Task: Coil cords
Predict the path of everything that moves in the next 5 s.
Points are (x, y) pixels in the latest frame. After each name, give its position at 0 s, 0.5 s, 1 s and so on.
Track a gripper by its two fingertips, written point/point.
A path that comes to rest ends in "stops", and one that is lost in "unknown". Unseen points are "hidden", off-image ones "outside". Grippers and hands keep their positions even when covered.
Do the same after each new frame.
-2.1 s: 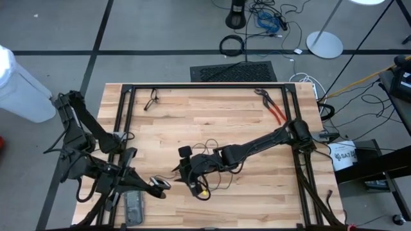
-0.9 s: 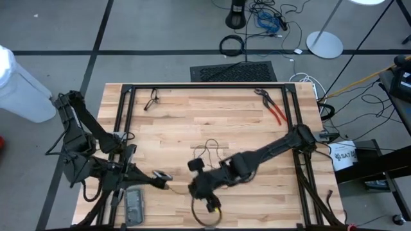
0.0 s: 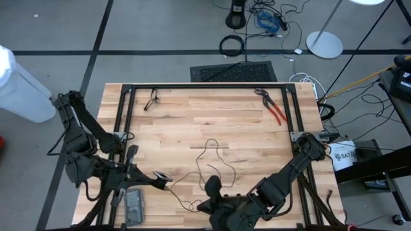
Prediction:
small wire spool: (163, 177) (160, 188) (162, 194) (171, 202) (181, 208) (175, 220) (174, 223) (177, 223) (182, 224) (182, 224) (173, 221)
robot's left gripper: (153, 183)/(153, 183) (149, 192)/(149, 192) (152, 196)/(152, 196) (162, 201)/(162, 201) (172, 209)/(171, 209) (164, 220)/(163, 220) (163, 223)/(163, 223) (164, 224)/(164, 224) (170, 224)/(170, 224) (171, 226)/(171, 226) (161, 221)/(161, 221)
robot's right gripper: (198, 207)/(198, 207) (200, 205)/(200, 205) (193, 212)/(193, 212) (178, 198)/(178, 198) (174, 186)/(174, 186) (177, 181)/(177, 181) (175, 189)/(175, 189) (177, 194)/(177, 194) (177, 193)/(177, 193) (181, 208)/(181, 208) (191, 210)/(191, 210)

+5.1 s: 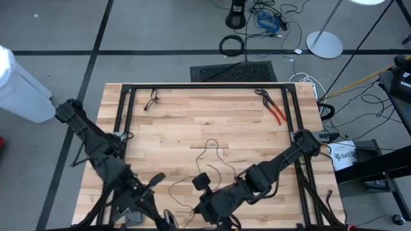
small wire spool: (170, 220) (169, 216) (164, 210) (162, 208) (162, 207) (163, 206) stops
robot's left gripper: (158, 221)/(158, 221) (155, 218)/(155, 218) (151, 212)/(151, 212) (151, 211)/(151, 211) (150, 211)/(150, 211) (152, 209)/(152, 209) stops
robot's right gripper: (194, 211)/(193, 210) (199, 208)/(197, 202) (173, 205)/(170, 197) (167, 209)/(163, 200) (168, 204)/(164, 195) (169, 207)/(166, 197) (172, 215)/(169, 205) (172, 213)/(169, 204) (171, 206)/(169, 199) (170, 204)/(168, 200) (169, 203)/(168, 199)

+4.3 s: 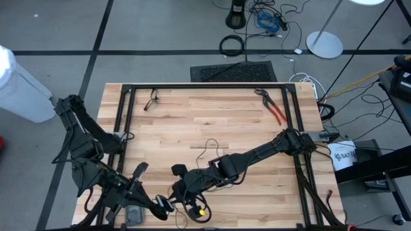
small wire spool: (164, 203) (165, 203) (165, 203) (165, 202) (166, 198) (166, 192) (171, 198) (175, 209) (175, 216) (174, 216) (169, 202)
robot's left gripper: (153, 207)/(153, 207) (153, 207)/(153, 207) (153, 207)/(153, 207) (153, 206)/(153, 206) (155, 201)/(155, 201) (156, 196)/(156, 196) (159, 200)/(159, 200) (164, 210)/(164, 210) (164, 216)/(164, 216) (160, 220)/(160, 220) (156, 206)/(156, 206)
robot's right gripper: (170, 203)/(169, 200) (169, 205)/(167, 197) (169, 201)/(169, 200) (182, 208)/(182, 208) (194, 222)/(194, 222) (197, 229)/(197, 229) (192, 222)/(192, 222) (179, 206)/(179, 206) (172, 201)/(172, 201) (175, 204)/(175, 204) (185, 209)/(185, 207)

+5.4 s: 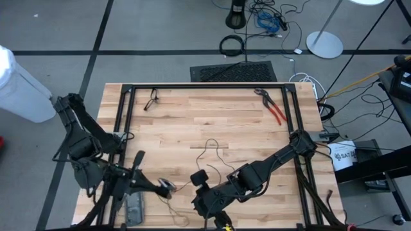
small wire spool: (167, 185) (166, 180) (160, 174) (158, 168) (158, 166) (158, 166) (158, 166) (158, 166) (158, 171) (159, 181) (160, 191)
robot's left gripper: (157, 190)/(156, 190) (156, 185)/(156, 185) (151, 179)/(151, 179) (150, 171)/(150, 171) (150, 171)/(150, 171) (150, 171)/(150, 171) (150, 171)/(150, 171) (150, 171)/(150, 171) (147, 183)/(147, 183) (147, 189)/(146, 189) (149, 194)/(148, 194)
robot's right gripper: (194, 207)/(192, 202) (181, 196)/(179, 191) (173, 188)/(172, 183) (172, 189)/(171, 185) (175, 193)/(173, 182) (169, 193)/(167, 181) (171, 190)/(169, 182) (172, 186)/(172, 185) (180, 189)/(180, 189) (189, 205)/(189, 205) (183, 215)/(183, 215)

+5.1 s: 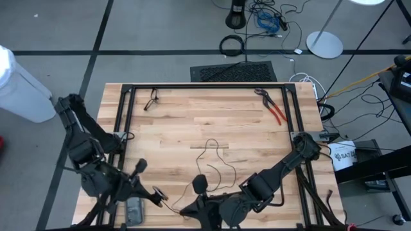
small wire spool: (160, 193) (162, 203) (164, 212) (166, 218) (167, 206) (167, 193) (166, 182) (162, 184) (157, 186) (152, 188) (153, 186)
thin dark cord: (200, 183) (199, 182) (198, 181) (197, 181) (198, 179) (199, 177) (199, 174) stops
robot's left gripper: (150, 197)/(150, 197) (155, 206)/(155, 206) (155, 217)/(155, 217) (154, 221)/(154, 221) (153, 214)/(153, 214) (156, 199)/(156, 199) (157, 185)/(157, 186) (151, 189)/(151, 189) (145, 192)/(145, 192) stops
robot's right gripper: (180, 212)/(180, 212) (171, 198)/(171, 198) (166, 195)/(166, 195) (162, 198)/(162, 198) (169, 204)/(169, 204) (182, 201)/(181, 198) (186, 194)/(185, 190) (177, 184)/(176, 181) (168, 191)/(167, 184) (162, 199)/(160, 189) (160, 191)/(160, 182)

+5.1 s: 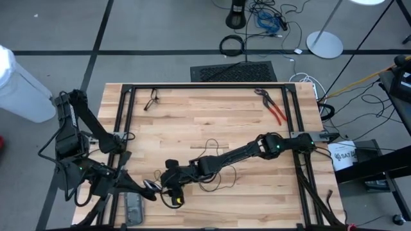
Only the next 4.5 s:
small wire spool: (153, 186) (153, 186) (153, 186) (153, 185) (153, 185) (155, 180) (156, 178) (157, 175) (163, 202) (168, 215)
thin dark cord: (196, 174) (196, 174) (196, 174) (196, 173) (196, 173) (201, 180) (203, 183) (205, 186) (206, 184) (207, 180)
robot's left gripper: (142, 191)/(142, 191) (142, 191)/(142, 191) (142, 191)/(142, 191) (142, 190)/(142, 191) (142, 190)/(142, 190) (144, 186)/(144, 186) (146, 182)/(146, 182) (148, 179)/(148, 179) (152, 207)/(152, 207) (163, 218)/(162, 218)
robot's right gripper: (161, 192)/(160, 183) (166, 188)/(165, 180) (161, 190)/(161, 181) (160, 186)/(160, 183) (176, 196)/(176, 196) (192, 215)/(192, 215) outside outside (187, 223)/(187, 223) (179, 197)/(179, 197)

